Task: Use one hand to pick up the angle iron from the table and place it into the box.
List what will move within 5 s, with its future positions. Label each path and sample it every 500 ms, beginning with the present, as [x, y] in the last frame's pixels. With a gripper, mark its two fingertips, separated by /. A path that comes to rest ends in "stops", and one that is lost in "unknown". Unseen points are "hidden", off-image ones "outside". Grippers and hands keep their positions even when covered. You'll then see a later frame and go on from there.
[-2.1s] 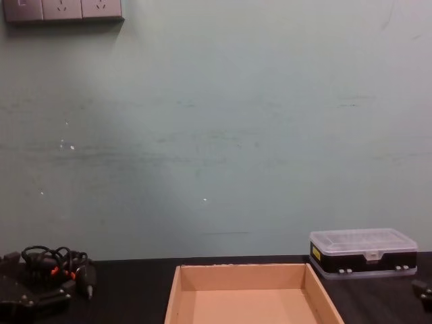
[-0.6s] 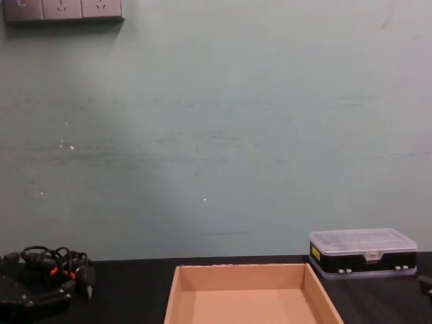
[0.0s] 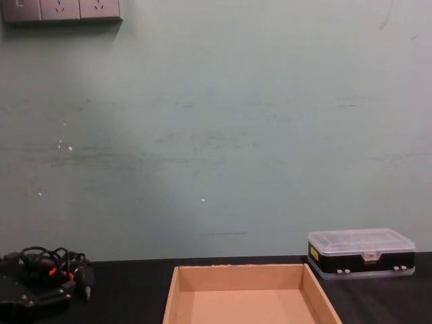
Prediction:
silver angle bracket: hidden hidden hidden hidden hidden hidden hidden hidden [391, 322] [328, 277] [284, 275]
robot's right gripper: outside outside outside outside outside outside outside outside outside/[379, 323] [303, 261]/[307, 256] [257, 259]/[262, 255]

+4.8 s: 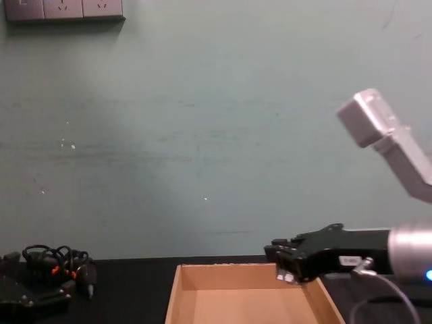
silver angle bracket: [291, 269] [274, 284] [276, 298] [274, 304] [273, 310] stops
robot's right gripper: [268, 254]/[273, 250] [252, 274]/[256, 270] [253, 285]/[258, 281] [245, 288]/[261, 275] [237, 295]/[269, 270] [244, 289]/[280, 261] [284, 293]/[319, 259] outside/[371, 322] outside outside outside

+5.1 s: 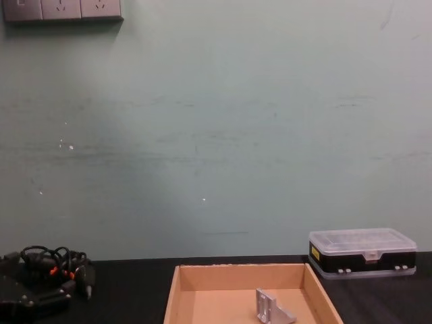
silver angle bracket: hidden hidden hidden hidden [240, 283] [228, 288] [227, 300] [227, 309] [228, 315] [229, 321] [229, 321]
robot's right gripper: outside outside outside outside [233, 303]/[252, 280] [215, 305]/[234, 286] [217, 317]/[235, 298] [217, 322]/[234, 303] outside/[236, 299] outside/[242, 294] outside/[243, 289]

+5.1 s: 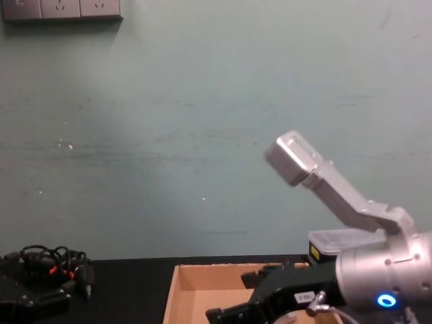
robot's right gripper: [211, 319]/[244, 281] outside/[243, 289] outside outside outside outside outside outside outside [210, 285]/[213, 281] [257, 247]/[260, 244]

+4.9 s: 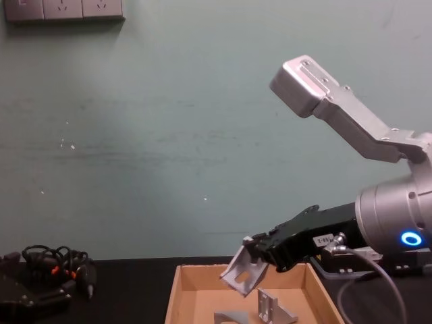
silver angle bracket: [245, 269] [249, 269] [235, 277] [231, 289] [230, 297] stops
robot's right gripper: [252, 249]/[255, 246] [256, 252]/[259, 249] [236, 260]/[239, 257] [235, 267]/[237, 264] [227, 272]/[241, 259] [222, 277]/[250, 249] [256, 271]/[295, 239] [307, 293]/[352, 257] [304, 291]/[349, 256] stops

